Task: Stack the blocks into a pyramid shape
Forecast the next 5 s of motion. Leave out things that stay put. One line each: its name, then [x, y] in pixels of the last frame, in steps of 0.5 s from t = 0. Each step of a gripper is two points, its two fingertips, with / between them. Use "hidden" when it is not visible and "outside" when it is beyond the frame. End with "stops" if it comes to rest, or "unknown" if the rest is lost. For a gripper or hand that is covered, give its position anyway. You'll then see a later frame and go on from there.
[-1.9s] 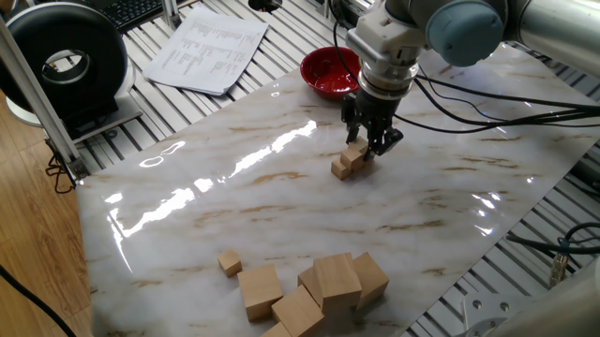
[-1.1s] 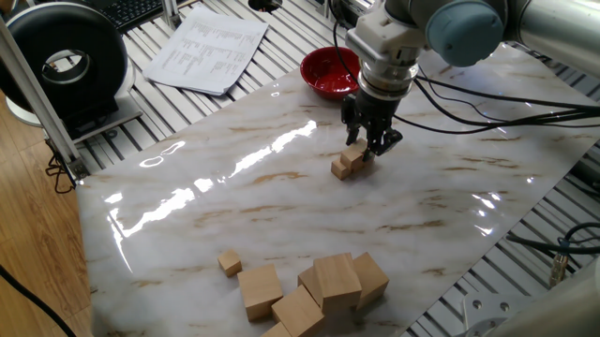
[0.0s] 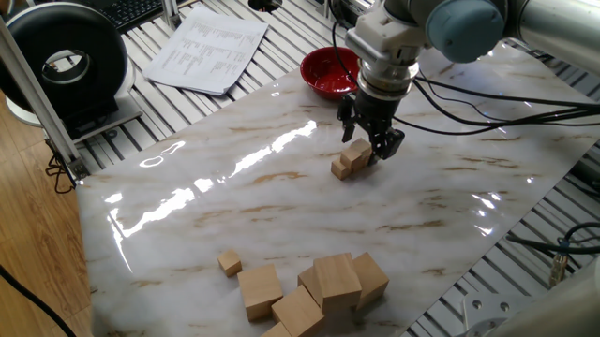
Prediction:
gripper: [369, 165]/[347, 143] [362, 165]/[340, 143] [357, 164]/[339, 145] [354, 162]/[340, 146] [356, 162]/[341, 145] [360, 165]/[342, 144] [362, 166]/[341, 143] [349, 170]/[331, 146] [328, 175]/[314, 152] [310, 184]/[300, 161] [291, 198]/[285, 176]

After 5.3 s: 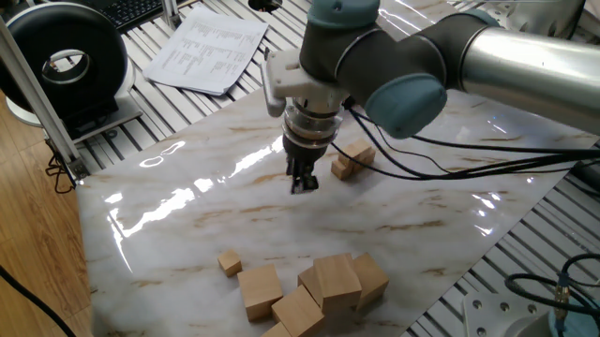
gripper: [295, 191]/[292, 178] [299, 179]/[299, 178] [311, 174]/[312, 174] [319, 184]/[319, 184] [313, 187]/[314, 186] [309, 189]/[309, 189] [277, 195]/[277, 194] [250, 214]/[250, 213] [231, 241]/[231, 240] [224, 250]/[224, 250] [220, 248]/[220, 248]

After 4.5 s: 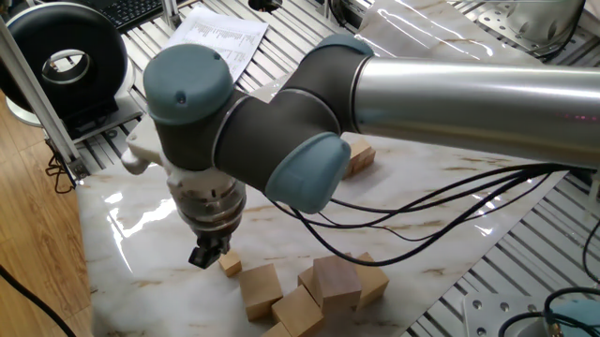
gripper: [224, 250]/[224, 250] [220, 248]/[220, 247] [223, 248]/[225, 242] [218, 258]/[219, 243] [223, 261]/[220, 240] [228, 263]/[220, 240] [229, 256]/[217, 238] [229, 255]/[215, 238] [231, 262]/[217, 243] [236, 265]/[223, 245] [238, 268]/[223, 246]

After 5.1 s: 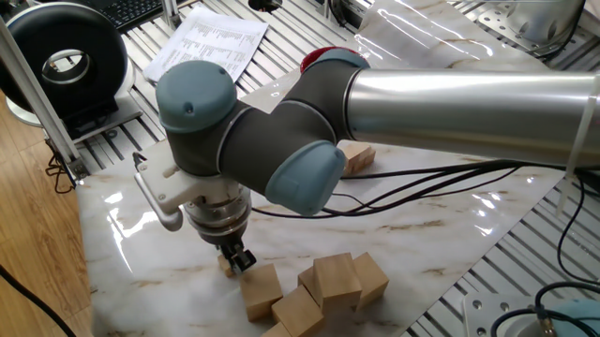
small wooden cube: [230, 262] [229, 262] [228, 260] [228, 252] [231, 236] [239, 213] [263, 190] [279, 186] [286, 186] [291, 182] [297, 175]
gripper: [239, 268]/[224, 246] [239, 272]/[225, 250] [234, 264]/[227, 252] [230, 252]/[229, 250] [233, 237]/[233, 237] [240, 211]/[240, 211] [263, 190]/[263, 189] [282, 186]/[281, 186] [289, 189]/[288, 188] [292, 181]/[292, 180] [295, 178]/[295, 177]

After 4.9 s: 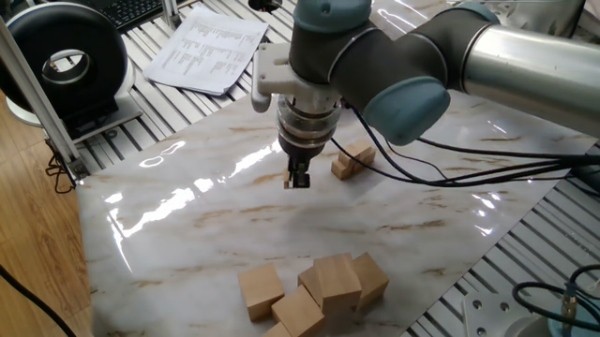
small wooden cube: [293, 178] [310, 165] [337, 148] [352, 142] [354, 141] [349, 138] [351, 136] [357, 133] [364, 131] [365, 134] [365, 139]
gripper: [294, 178]/[294, 177] [306, 168]/[306, 168] [333, 150]/[333, 149] [353, 141]/[353, 141] [355, 142]/[355, 141] [350, 137]/[350, 137] [352, 136]/[352, 136] [363, 130]/[362, 129] [366, 129]/[365, 129] [366, 132]/[366, 132] [367, 136]/[367, 136]

